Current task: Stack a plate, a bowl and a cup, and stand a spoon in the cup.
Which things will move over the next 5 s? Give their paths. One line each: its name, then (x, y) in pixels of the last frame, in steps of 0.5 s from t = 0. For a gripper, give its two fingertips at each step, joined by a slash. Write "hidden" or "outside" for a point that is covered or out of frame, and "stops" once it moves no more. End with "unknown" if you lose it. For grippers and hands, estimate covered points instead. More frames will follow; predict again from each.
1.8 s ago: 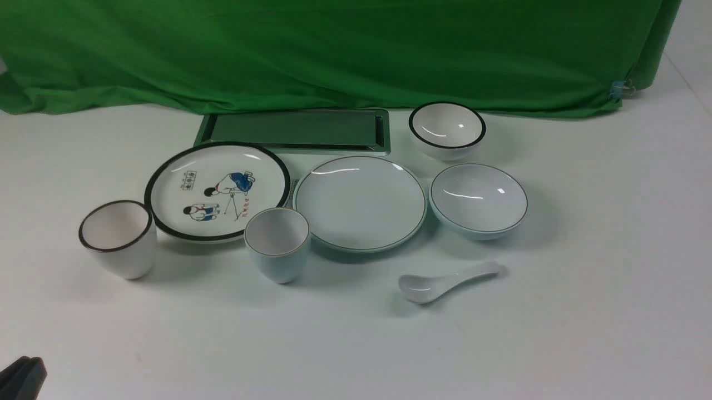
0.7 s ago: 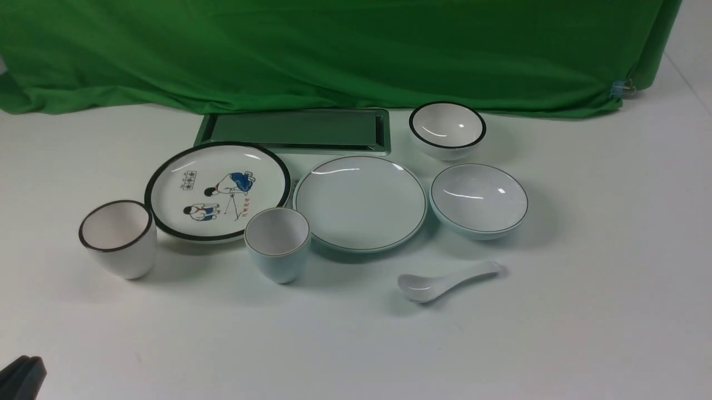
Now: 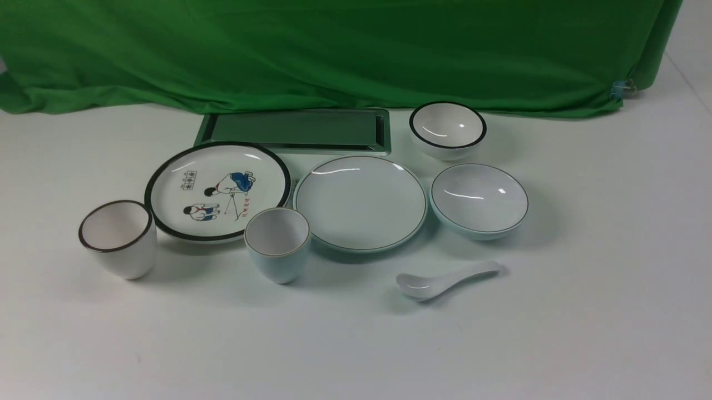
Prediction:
pale blue bowl: (478, 201) (478, 201) (478, 201) (439, 196) (400, 192) (368, 189) (364, 193) stops
pale blue cup: (277, 244) (277, 244) (277, 244) (277, 244) (277, 244) (277, 245) (275, 245) (317, 203) (360, 179) stops
robot's left gripper: outside outside (184, 201)/(186, 201) (193, 217)/(198, 218) (190, 211)/(196, 212) (212, 216)/(222, 217) (235, 213)/(269, 223) (299, 196)/(301, 197) (346, 171)/(349, 172) (324, 96)/(357, 111) outside
robot's right gripper: outside outside (560, 213)/(587, 206) (514, 189)/(527, 186) (498, 129)/(502, 129) (401, 167)/(408, 166) (432, 136)/(458, 124) (473, 126)/(503, 111) (488, 253)/(516, 236) (461, 256)/(493, 250) (448, 276)/(479, 277)

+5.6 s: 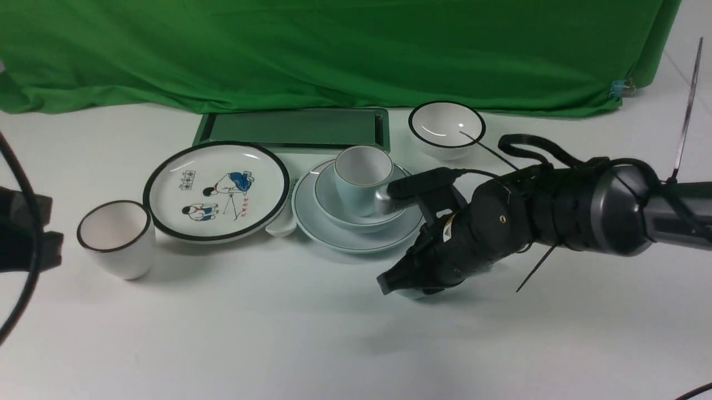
white ceramic spoon: hidden hidden (501, 311) (467, 265) (410, 188) (354, 111) (358, 143) stops
robot's left gripper: (18, 201)/(36, 206) (27, 178)/(45, 182) (70, 184)/(87, 187) (78, 189)/(96, 191) (81, 189)/(99, 192) (82, 189)/(100, 192) (7, 147)/(13, 149) outside outside stops
robot's right gripper: (412, 280)/(413, 280) (474, 283)/(489, 277) (505, 307)/(532, 316) (481, 262)/(492, 265) (380, 74)/(393, 70) (332, 79)/(351, 71) (373, 19)/(377, 15) (629, 111)/(630, 110) (615, 387)/(617, 386) outside outside

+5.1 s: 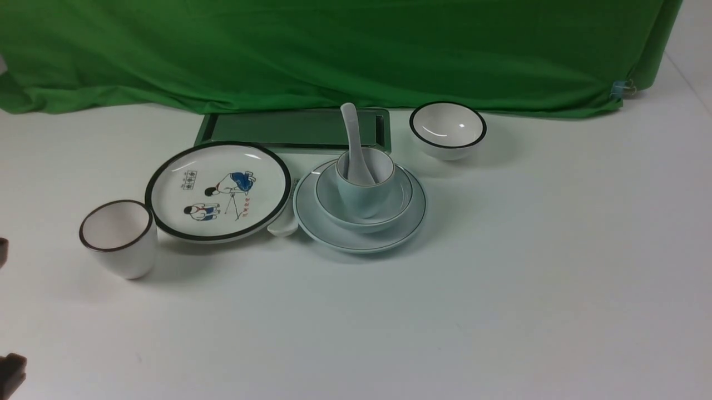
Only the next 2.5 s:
robot's left gripper: outside outside (24, 367)/(25, 367) (18, 368)/(19, 368) stops

